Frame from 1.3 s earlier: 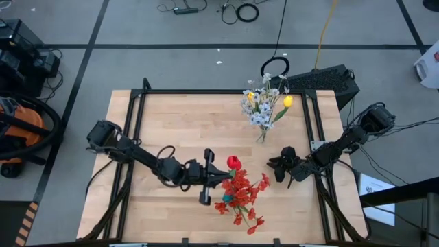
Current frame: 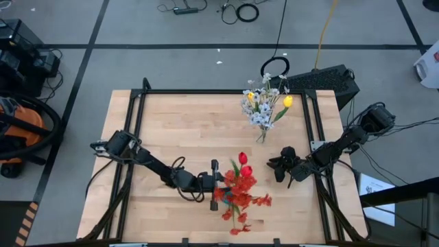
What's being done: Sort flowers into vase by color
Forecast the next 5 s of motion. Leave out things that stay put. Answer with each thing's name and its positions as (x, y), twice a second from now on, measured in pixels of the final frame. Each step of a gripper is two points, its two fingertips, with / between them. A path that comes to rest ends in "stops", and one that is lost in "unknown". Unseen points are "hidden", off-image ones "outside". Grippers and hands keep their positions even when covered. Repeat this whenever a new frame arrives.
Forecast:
teal glass vase: (229, 196) (233, 191) (236, 185) (240, 180) stops
bunch of red flowers: (241, 193) (250, 180) (260, 167) (270, 154) stops
robot's left gripper: (238, 182)/(238, 187) (235, 174)/(236, 182) (230, 172)/(232, 180) (225, 162)/(229, 168) (238, 162)/(241, 168) (241, 165)/(243, 171) (241, 165)/(243, 171) (243, 161)/(246, 167) (254, 161)/(256, 167) (255, 157)/(258, 163) (253, 153)/(260, 169)
robot's right gripper: (267, 164)/(269, 161) (267, 164)/(269, 161) (267, 164)/(269, 161) (267, 166)/(269, 163) (263, 167)/(265, 164) (256, 166)/(258, 162) (273, 161)/(275, 158) (286, 163)/(289, 160) (286, 163)/(289, 159) (285, 161)/(288, 157) (284, 159)/(287, 156)

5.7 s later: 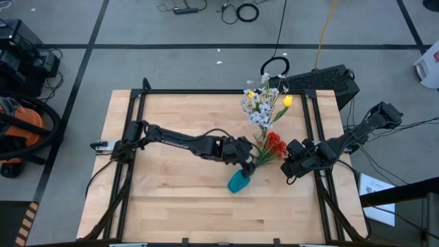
teal glass vase: (240, 180) (240, 180) (234, 181) (230, 182) (227, 181) (219, 178) (213, 176) (214, 175) (214, 175) (213, 175) (210, 174)
bunch of red flowers: (267, 152) (267, 152) (265, 153) (263, 154) (263, 154) (261, 154) (259, 154) (259, 156) (260, 157) stops
robot's left gripper: (247, 151)/(256, 165) (249, 157)/(257, 173) (241, 160)/(250, 175) (239, 164)/(244, 173) (240, 167)/(241, 169) (235, 165)/(236, 167) (236, 161)/(236, 163) (237, 166)/(238, 168) (238, 164)/(239, 166) (236, 162)/(238, 168) (224, 158)/(226, 165)

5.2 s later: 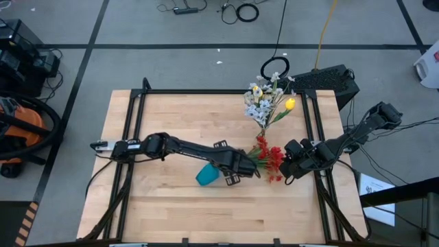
robot's left gripper: (226, 157)/(229, 165) (212, 150)/(216, 158) (196, 141)/(202, 147) (218, 156)/(223, 161) (221, 153)/(226, 159) (220, 148)/(226, 156) (218, 150)/(227, 160) (215, 160)/(223, 171) (213, 162)/(220, 172) stops

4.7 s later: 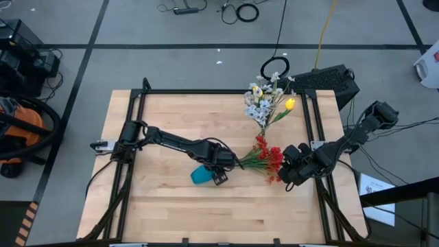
teal glass vase: (204, 173) (204, 174) (209, 167) (221, 156) (237, 153) (241, 154) stops
bunch of red flowers: (257, 160) (257, 160) (259, 158) (265, 151) stops
robot's left gripper: (213, 162)/(218, 172) (214, 163)/(218, 171) (216, 156)/(221, 164) (217, 149)/(221, 158) (215, 151)/(220, 159) (218, 149)/(223, 157) (222, 148)/(228, 157) (224, 143)/(233, 157) (232, 144)/(237, 160) (243, 146)/(244, 162) (240, 146)/(241, 161)

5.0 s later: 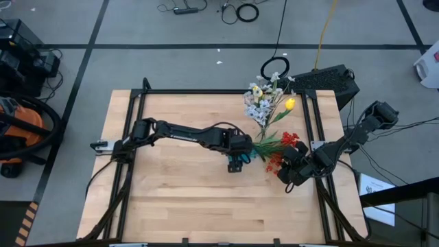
teal glass vase: (241, 154) (241, 154) (242, 153) (242, 152) (242, 151) (242, 152) (242, 153) (237, 156) (224, 161) hidden (221, 158)
robot's left gripper: (240, 146)/(241, 161) (240, 146)/(241, 161) (241, 144)/(242, 159) (238, 142)/(240, 157) (237, 141)/(239, 156) (236, 145)/(238, 159) (237, 146)/(238, 158) (235, 151)/(236, 163) (217, 155)/(218, 167) (213, 154)/(214, 167) (214, 155)/(218, 167)

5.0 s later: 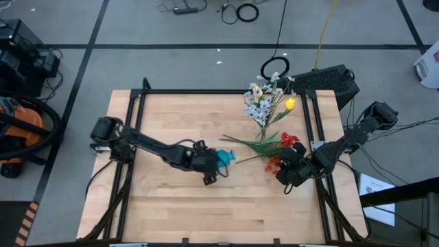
teal glass vase: (221, 158) (213, 151) (223, 161) (228, 166) (227, 167) (226, 167) (222, 171) stops
robot's left gripper: (214, 155)/(218, 167) (213, 150)/(216, 161) (225, 160)/(227, 172) (228, 165)/(229, 177) (227, 165)/(229, 177) (226, 164)/(228, 177) (225, 167)/(227, 182) (223, 171)/(223, 186) (215, 169)/(215, 183) (215, 170)/(215, 184) (199, 159)/(200, 172)
robot's right gripper: (276, 163)/(279, 159) (274, 163)/(276, 159) (258, 168)/(259, 163) (240, 174)/(241, 169) (234, 166)/(235, 161) (233, 167)/(234, 162) (233, 167)/(234, 162) (234, 167)/(235, 162) (245, 161)/(246, 156) (271, 154)/(273, 150) (282, 151)/(284, 147)

